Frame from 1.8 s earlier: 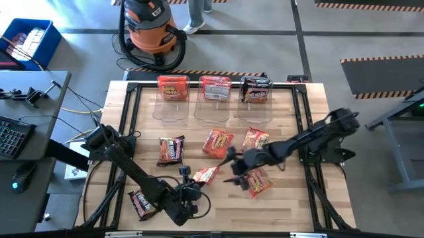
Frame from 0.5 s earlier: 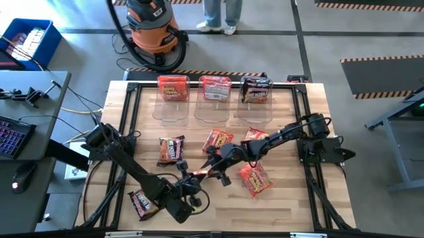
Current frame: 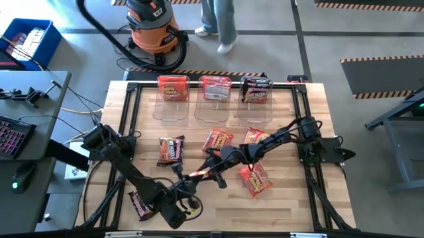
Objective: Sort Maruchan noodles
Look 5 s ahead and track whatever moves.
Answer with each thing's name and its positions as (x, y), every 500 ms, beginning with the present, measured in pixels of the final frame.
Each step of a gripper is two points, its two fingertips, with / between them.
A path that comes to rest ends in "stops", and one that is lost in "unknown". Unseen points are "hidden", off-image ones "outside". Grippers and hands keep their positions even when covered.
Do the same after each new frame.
red and white noodle packet: (199, 175) (200, 174) (204, 142) (208, 111) (214, 96) (216, 93) (215, 95) stops
robot's left gripper: (203, 175)/(203, 175) (200, 173)/(201, 174) (182, 164)/(183, 166) (181, 154)/(181, 154) (188, 155)/(188, 155) (192, 152)/(192, 152) (195, 149)/(195, 149) stops
robot's right gripper: (200, 180)/(197, 172) (200, 178)/(198, 173) (202, 168)/(200, 164) (211, 121)/(210, 117) (216, 98)/(216, 94) (217, 97)/(217, 94) (216, 100)/(216, 96) (214, 99)/(215, 92) (214, 99)/(214, 91) (214, 93)/(214, 85) (213, 95)/(213, 94)

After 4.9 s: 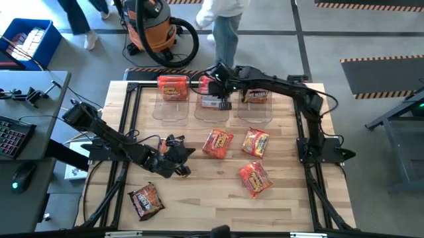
black noodle packet: (171, 151) (171, 151) (171, 151) (171, 151) (174, 151) (181, 153) (199, 163) (207, 168) (208, 171) (207, 172) (204, 175)
robot's left gripper: (196, 150)/(196, 150) (196, 155)/(196, 155) (202, 161)/(202, 162) (181, 162)/(183, 168) (178, 158)/(180, 164) (192, 165)/(192, 165) (213, 173)/(213, 173) (219, 176)/(219, 176) (221, 179)/(221, 179) stops
robot's right gripper: (215, 95)/(215, 94) (226, 104)/(226, 104) (236, 123)/(236, 123) (235, 132)/(235, 132) (235, 130)/(235, 130) (236, 134)/(236, 134) (227, 154)/(229, 152) (215, 166)/(219, 167) (209, 171)/(213, 172) (206, 180)/(209, 180) (207, 179)/(207, 178)

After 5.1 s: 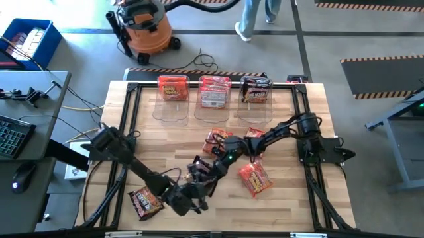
black noodle packet: (203, 175) (211, 148) (244, 106) (253, 92) (254, 94) (254, 96) stops
robot's left gripper: (217, 178)/(218, 181) (213, 175)/(213, 177) (219, 157)/(219, 157) (220, 149)/(220, 149) (220, 151)/(220, 151) (220, 151)/(220, 151) (220, 151)/(220, 151) (220, 151)/(220, 151) (219, 156)/(219, 156) (213, 144)/(214, 146) (212, 155)/(212, 155)
robot's right gripper: (206, 177)/(206, 176) (215, 152)/(214, 149) (249, 107)/(250, 103) (256, 98)/(256, 95) (256, 98)/(256, 95) (257, 98)/(257, 93) (260, 96)/(261, 89) (264, 88)/(266, 81) (269, 82)/(270, 82) (257, 113)/(257, 113) (250, 129)/(250, 129)

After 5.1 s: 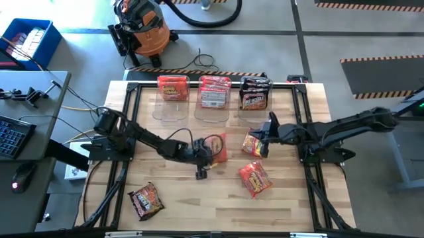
orange noodle packet: (215, 148) (215, 151) (215, 155) (214, 162) (213, 164) (212, 163) (211, 163) (208, 162) (206, 160) stops
robot's left gripper: (213, 160)/(213, 160) (224, 169)/(224, 169) (212, 145)/(213, 148) (212, 166)/(213, 167) (212, 175)/(213, 176) (207, 164)/(207, 166) (199, 162)/(199, 162) (198, 155)/(201, 158) (197, 154)/(200, 158) (197, 149)/(200, 154) (196, 146)/(200, 150)
robot's right gripper: (248, 132)/(248, 132) (238, 145)/(238, 145) (232, 158)/(232, 158) (232, 167)/(232, 167) (233, 170)/(233, 170) (232, 165)/(232, 165) (232, 165)/(232, 165) (223, 162)/(223, 162) stops

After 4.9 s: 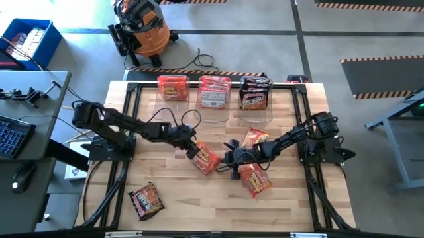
orange noodle packet: (205, 158) (205, 158) (209, 159) (213, 158) (217, 156) (220, 143) (220, 138) (220, 136) (220, 136) (219, 140) (215, 148)
robot's left gripper: (197, 146)/(200, 150) (201, 149)/(204, 153) (204, 152)/(205, 153) (207, 156)/(207, 157) (210, 148)/(210, 148) (210, 135)/(211, 136) (210, 133)/(210, 134) (209, 130)/(209, 131) (209, 130)/(209, 131) (203, 132)/(204, 137) (198, 139)/(200, 148)
robot's right gripper: (220, 162)/(220, 162) (220, 162)/(220, 162) (226, 160)/(226, 160) (234, 153)/(234, 153) (243, 153)/(243, 151) (234, 154)/(234, 144) (230, 150)/(229, 140) (227, 143)/(227, 134) (227, 143)/(227, 137) (227, 144)/(227, 138) (224, 152)/(223, 146)

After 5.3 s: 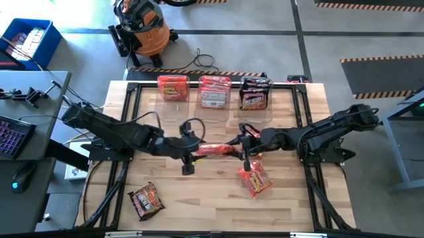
orange noodle packet: (213, 150) (214, 150) (212, 148) (211, 145) (190, 117) (175, 95) (173, 91) (173, 91) (174, 91) (175, 95) (176, 97)
robot's left gripper: (205, 143)/(206, 155) (212, 139)/(214, 153) (214, 142)/(215, 154) (213, 143)/(213, 148) (188, 118)/(187, 122) (172, 86)/(172, 90) (172, 89)/(172, 92) (174, 88)/(173, 91) (176, 87)/(176, 90) (175, 97)/(174, 100) (175, 93)/(176, 97)
robot's right gripper: (223, 153)/(222, 147) (223, 152)/(222, 146) (222, 151)/(222, 145) (222, 148)/(222, 141) (223, 146)/(224, 138) (224, 142)/(224, 140) stops

